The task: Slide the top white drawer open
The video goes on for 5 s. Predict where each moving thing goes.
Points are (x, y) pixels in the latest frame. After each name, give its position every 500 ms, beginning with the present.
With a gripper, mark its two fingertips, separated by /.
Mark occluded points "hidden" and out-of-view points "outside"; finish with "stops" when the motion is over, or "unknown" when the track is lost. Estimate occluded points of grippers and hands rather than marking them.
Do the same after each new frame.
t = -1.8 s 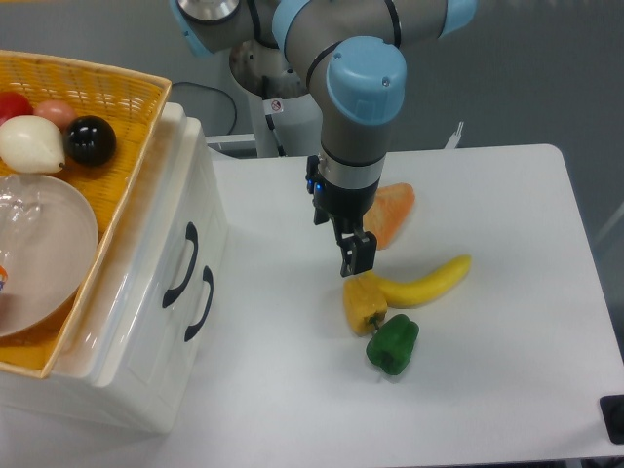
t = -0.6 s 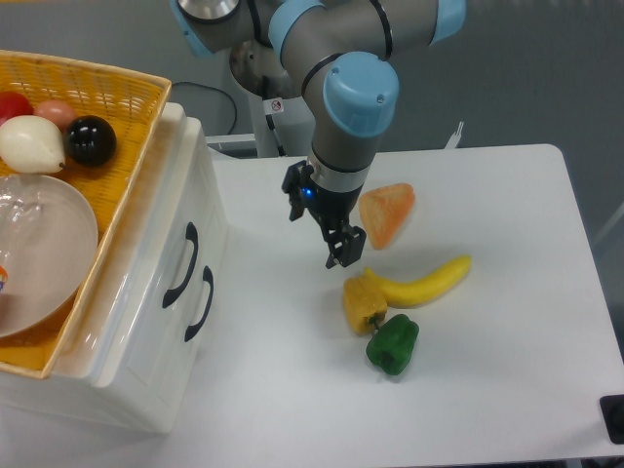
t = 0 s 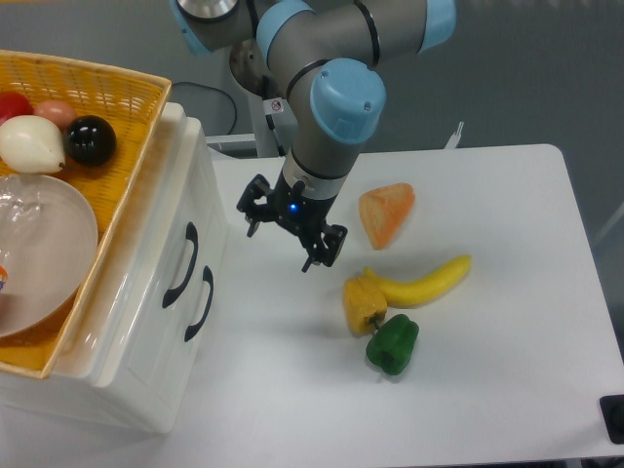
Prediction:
gripper: (303, 266)/(252, 234) (284, 269)/(228, 243) (253, 286)/(195, 264) (256, 286)/(198, 266) (265, 281)/(209, 262) (256, 284)/(201, 264) (249, 283)/(193, 262) (247, 283)/(192, 262) (242, 283)/(188, 262) stops

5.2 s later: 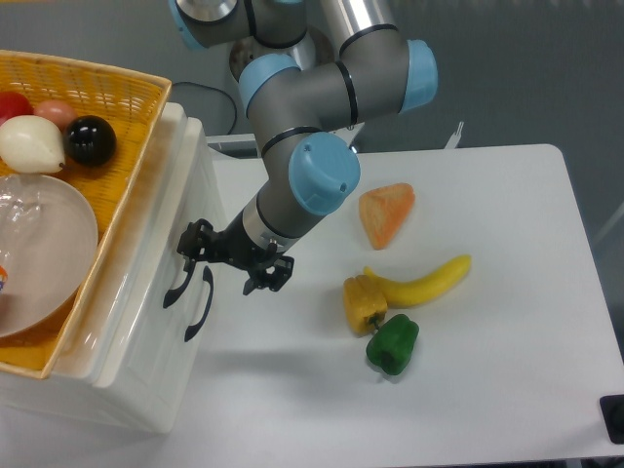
white drawer with black handle: (104, 256) (111, 258) (119, 259) (123, 260) (125, 260) (130, 261) (139, 262) (148, 263) (154, 264) (157, 264) (162, 264)
gripper: (244, 289)/(190, 268) (249, 290)/(195, 269) (258, 291)/(204, 270) (262, 291)/(208, 271) (262, 291)/(208, 270) (265, 293)/(211, 270) (277, 292)/(223, 270) (284, 292)/(230, 270) (291, 292)/(237, 271) (292, 292)/(238, 272) (299, 290)/(245, 270)

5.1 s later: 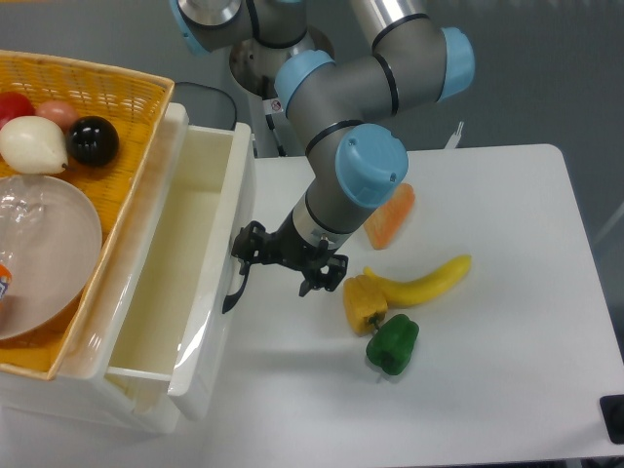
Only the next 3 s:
white drawer with black handle: (163, 264) (168, 266) (174, 267) (179, 269) (189, 271) stops
gripper: (299, 290)/(245, 270) (303, 290)/(249, 271) (313, 296)/(258, 277) (318, 298)/(263, 278) (328, 299)/(273, 280) stops

